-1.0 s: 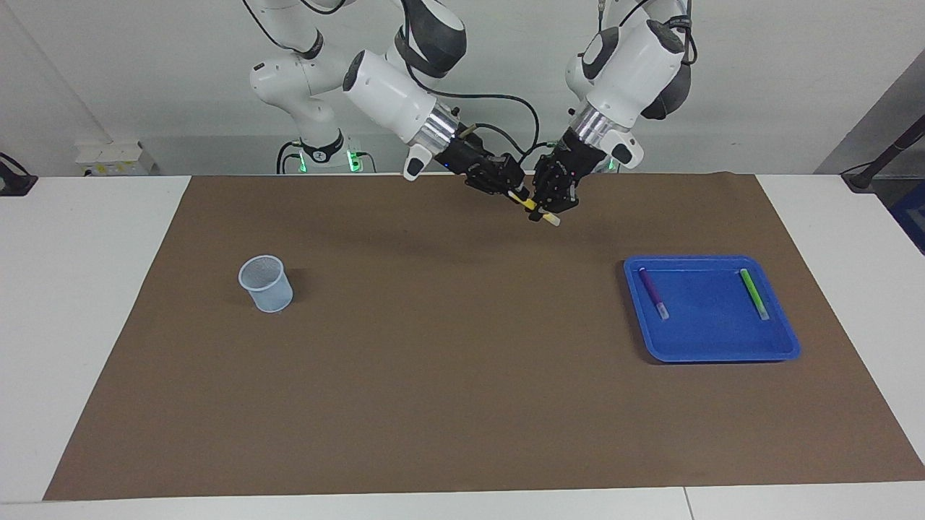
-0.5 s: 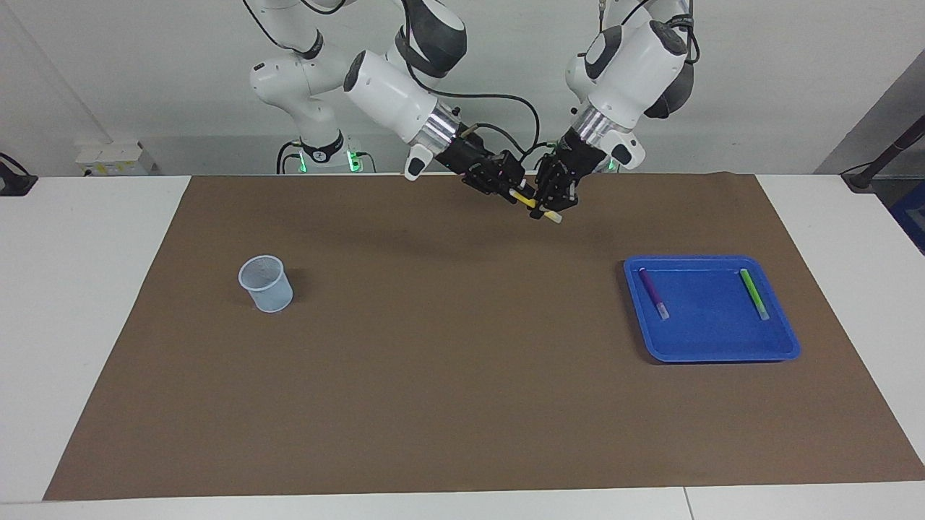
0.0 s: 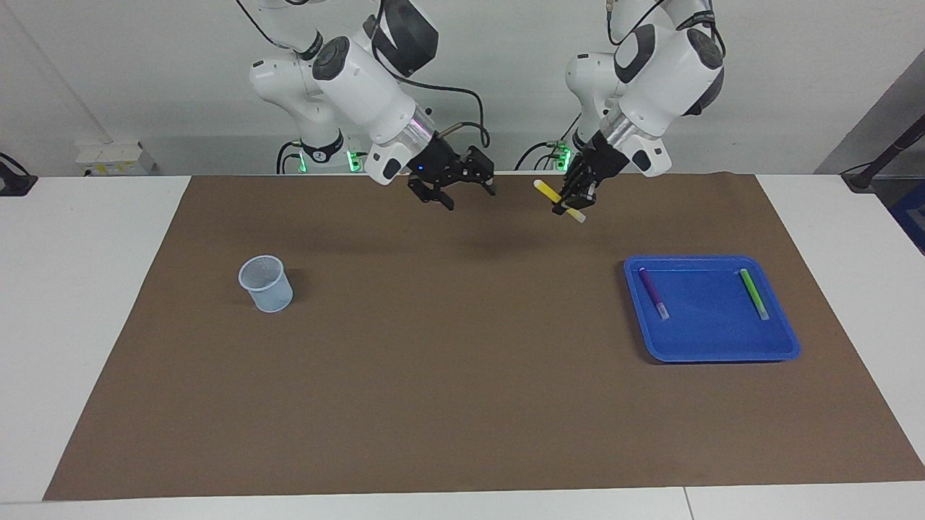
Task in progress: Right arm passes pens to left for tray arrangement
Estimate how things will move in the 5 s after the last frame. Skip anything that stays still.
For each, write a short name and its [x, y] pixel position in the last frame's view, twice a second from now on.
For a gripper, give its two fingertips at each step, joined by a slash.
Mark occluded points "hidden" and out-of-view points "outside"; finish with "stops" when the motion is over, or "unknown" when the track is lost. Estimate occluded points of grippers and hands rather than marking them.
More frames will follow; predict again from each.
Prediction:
yellow pen: [559, 201] [606, 195] [651, 196] [670, 202] [687, 235] [689, 252] [688, 266] [687, 281] [693, 293] stops
robot's left gripper: [554, 213]/[554, 207] [598, 203]/[601, 199] [645, 202]/[651, 200] [668, 214]/[675, 213] [682, 241]/[688, 239] [685, 256]/[692, 254] [682, 283]/[689, 282] [689, 291]/[696, 290] [689, 294]/[703, 292] [682, 294]/[710, 290] [689, 289]/[728, 284]
robot's right gripper: [458, 206]/[497, 192] [363, 225]/[406, 209] [310, 218]/[358, 206] [283, 237]/[332, 223] [285, 224]/[333, 210] [285, 224]/[333, 211] [283, 224]/[332, 212] [282, 225]/[330, 212] [266, 214]/[316, 202] [234, 210]/[287, 201] [209, 211]/[262, 205]

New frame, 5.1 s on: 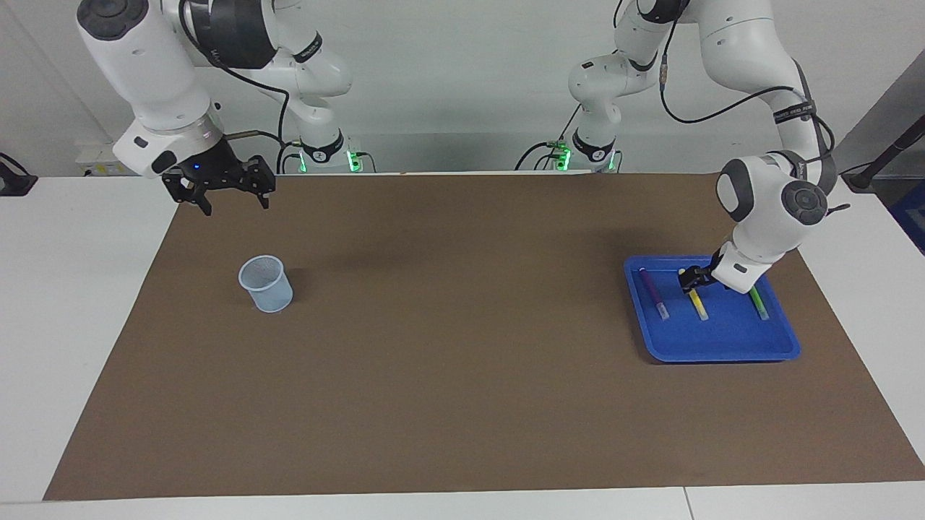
robot's left gripper: [690, 287]/[729, 283] [693, 278]/[736, 273] [684, 253]/[731, 249] [686, 216]/[734, 212] [689, 207]/[735, 202] [700, 208]/[743, 202] [701, 210]/[744, 203] [702, 210]/[745, 203] [703, 211]/[746, 204] [705, 211]/[748, 205] [711, 215]/[754, 208]

